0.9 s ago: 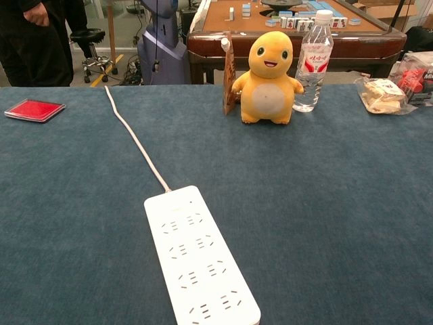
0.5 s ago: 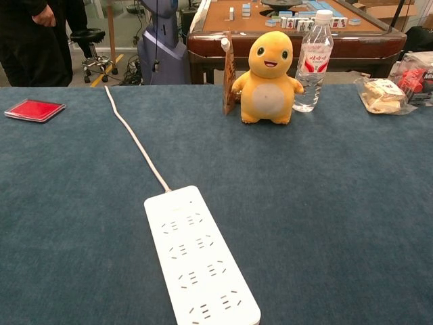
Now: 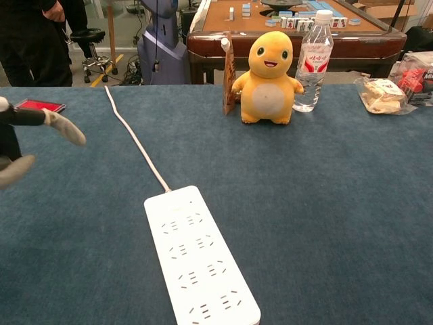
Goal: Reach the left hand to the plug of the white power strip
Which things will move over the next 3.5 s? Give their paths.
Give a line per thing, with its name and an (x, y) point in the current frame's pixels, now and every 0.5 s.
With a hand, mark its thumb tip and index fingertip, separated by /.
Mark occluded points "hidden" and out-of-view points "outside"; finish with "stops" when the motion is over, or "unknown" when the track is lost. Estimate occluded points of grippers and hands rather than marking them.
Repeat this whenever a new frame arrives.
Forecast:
left robot hand: (33, 158)/(83, 143) (94, 192)/(137, 182) (119, 201)/(160, 189) (132, 215)/(170, 201) (141, 214)/(177, 201) (141, 218)/(177, 206) (140, 220)/(177, 207) (137, 212)/(173, 199)
human hand: (64, 19)/(59, 21) (71, 35)/(67, 39) (104, 51)/(99, 56) (95, 54)/(89, 59) (87, 47)/(83, 52) (84, 47)/(80, 52) stops

